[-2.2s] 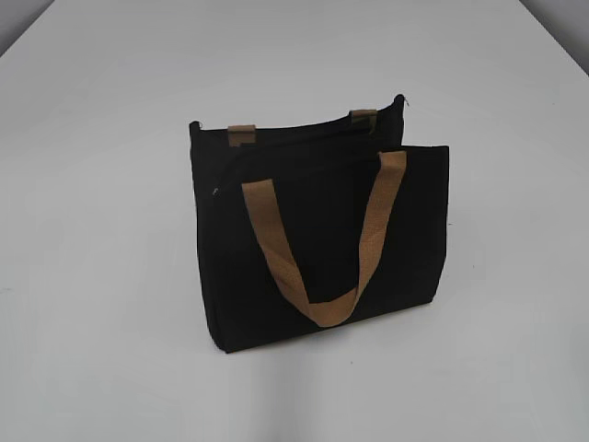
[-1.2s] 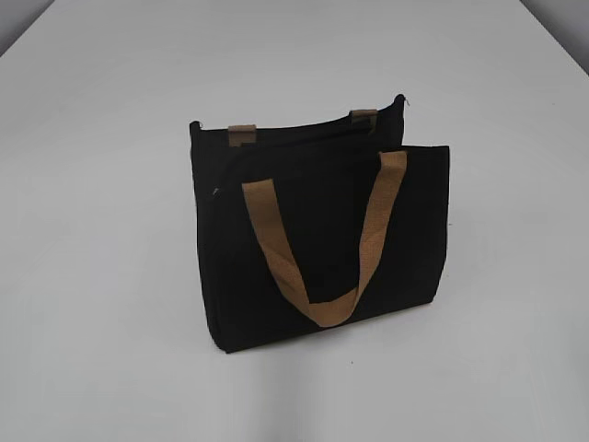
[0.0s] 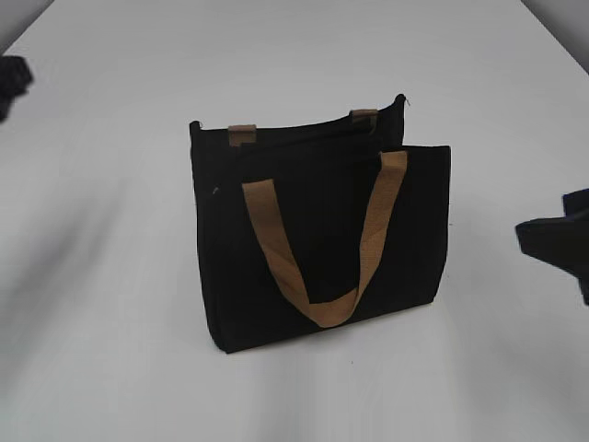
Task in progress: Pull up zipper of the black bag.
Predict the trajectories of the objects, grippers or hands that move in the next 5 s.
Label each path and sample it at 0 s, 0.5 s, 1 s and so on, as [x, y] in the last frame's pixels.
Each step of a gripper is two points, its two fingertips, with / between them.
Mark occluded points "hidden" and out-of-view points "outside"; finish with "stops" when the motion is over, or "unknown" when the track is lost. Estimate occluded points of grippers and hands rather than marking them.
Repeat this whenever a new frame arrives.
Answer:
robot's left gripper: [7, 82]/[32, 78] [169, 206]/[189, 211] [201, 248]/[226, 263] [215, 238]/[219, 240] [192, 208]/[193, 208] [164, 183]/[165, 184] [167, 188]/[168, 188] [168, 189]/[168, 189] [153, 202]/[153, 202] [148, 174]/[148, 174] [143, 146]/[143, 147]
robot's right gripper: [531, 241]/[570, 215] [437, 127]/[472, 100] [410, 102]/[444, 78] [373, 114]/[406, 87] [255, 167]/[282, 119] [161, 163]/[180, 123] [161, 187]/[174, 149] [182, 168]/[183, 163] [200, 159]/[200, 159] [198, 175]/[208, 153] [193, 189]/[207, 164]

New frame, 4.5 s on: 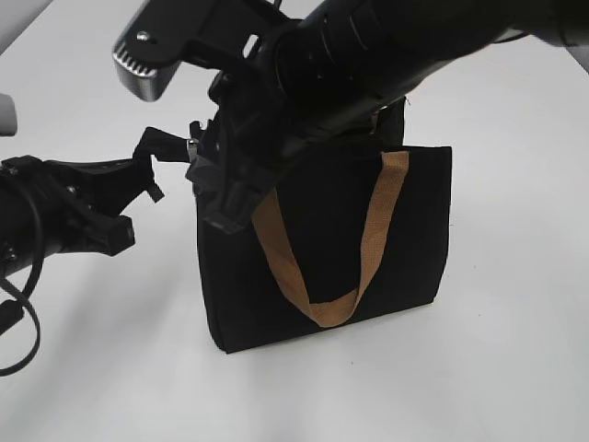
black tote bag with tan handles: [318, 228] [318, 226] [318, 225] [318, 225] [321, 226] [320, 227] [318, 226] [310, 222] [320, 220] [347, 224] [347, 224]
robot's left gripper: [147, 173]/[147, 173] [143, 146]/[143, 146] [145, 138]/[146, 138] [152, 125]/[153, 125] [144, 155]/[144, 155] [150, 184]/[150, 184] [151, 193]/[151, 193] [102, 214]/[102, 214] [82, 229]/[82, 229] [49, 204]/[81, 202] outside
robot's right gripper: [198, 175]/[208, 152] [193, 188]/[206, 162] [212, 170]/[226, 148] [217, 169]/[226, 157] [236, 155]/[238, 152] [235, 159]/[236, 158] [256, 158]/[256, 158] [316, 152]/[316, 152] [438, 107]/[438, 107] [448, 126]/[499, 103] outside

